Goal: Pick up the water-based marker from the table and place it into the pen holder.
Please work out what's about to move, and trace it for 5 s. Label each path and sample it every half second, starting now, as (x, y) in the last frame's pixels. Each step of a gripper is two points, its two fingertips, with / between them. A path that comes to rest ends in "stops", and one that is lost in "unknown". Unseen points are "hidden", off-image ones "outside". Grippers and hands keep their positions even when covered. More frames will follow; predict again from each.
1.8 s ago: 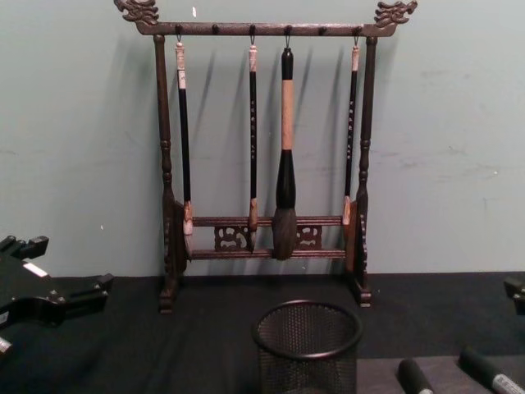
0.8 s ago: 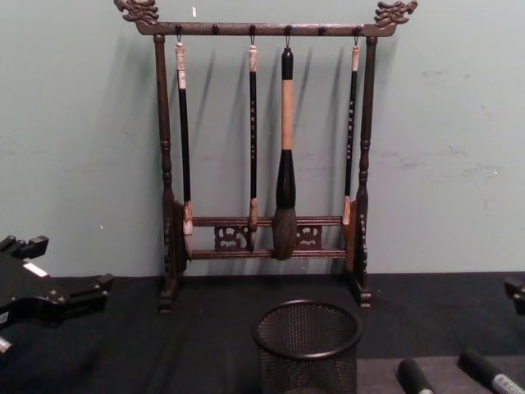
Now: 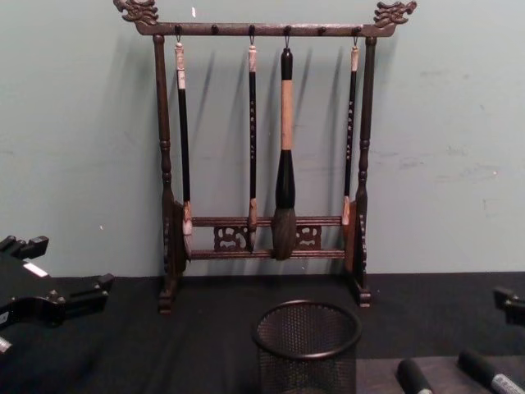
black-capped marker with silver label: (515, 389) (515, 389) (515, 389) (515, 389) (515, 389) (515, 389) (515, 389) (513, 386) (509, 381) (505, 367) (503, 334)
robot's right gripper: (503, 295)/outside (487, 340)/outside (481, 368)/outside (480, 387)/outside outside outside outside (495, 392)/(516, 382) (501, 391)/(513, 385) (493, 366)/(504, 360) (486, 329)/(498, 323)

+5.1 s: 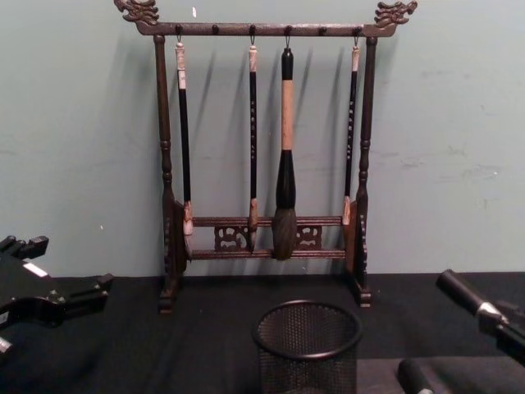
black-capped marker with silver label: (503, 323) (487, 306) (460, 291) (424, 274) (380, 259) (341, 251) (307, 253) (284, 251) (280, 260) (302, 344) (300, 363)
robot's right gripper: (487, 321)/(499, 315) (489, 298)/(501, 292) (461, 283)/(472, 276) (409, 266)/(421, 258) (366, 246)/(378, 239) (327, 242)/(339, 235) (293, 243)/(305, 236) (266, 242)/(278, 234) (262, 245)/(274, 238) (252, 249)/(281, 231) (239, 258)/(294, 224)

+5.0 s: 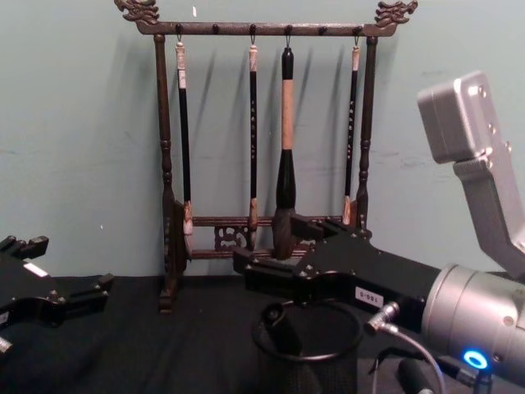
black-capped marker with silver label: (300, 363) (297, 360) (293, 358) (290, 355) stops
robot's right gripper: (240, 257)/(293, 224) (238, 259)/(296, 223) (263, 257)/(322, 221) (306, 243)/(368, 209) (359, 237)/(427, 212) (398, 287)/(469, 266) (403, 347)/(471, 327) (393, 382)/(457, 361) outside/(454, 378) outside/(454, 382) outside/(454, 385)

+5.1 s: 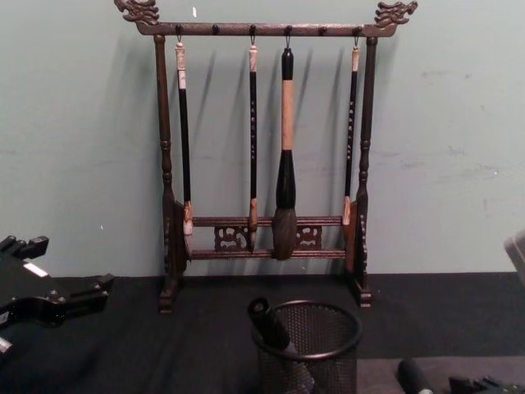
black-capped marker with silver label: (431, 392) (431, 392) (430, 392) (429, 390) (427, 368) (425, 347) (422, 324) (412, 292) (396, 264) (359, 255) (322, 251)
robot's right gripper: outside/(454, 385) outside/(454, 386) outside/(444, 390) outside outside (412, 350)/(425, 346) (407, 311)/(419, 307) (407, 278)/(420, 275) (378, 243)/(391, 240) (338, 236)/(351, 233) (306, 233)/(318, 229)

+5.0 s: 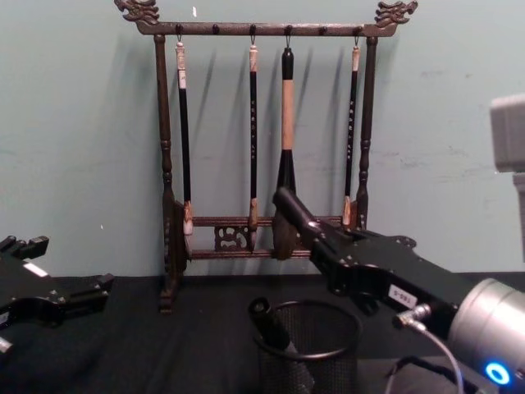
black-capped marker with silver label: (324, 250) (298, 256) (287, 260) (291, 295) (298, 341) stops
robot's right gripper: (308, 233)/(321, 229) (279, 237)/(292, 233) (269, 245)/(282, 240) (266, 245)/(285, 238) (249, 250)/(299, 233) (244, 253)/(306, 231) (270, 248)/(331, 229) (308, 243)/(370, 227) (348, 248)/(410, 233) (377, 277)/(439, 260) (385, 307)/(447, 290)

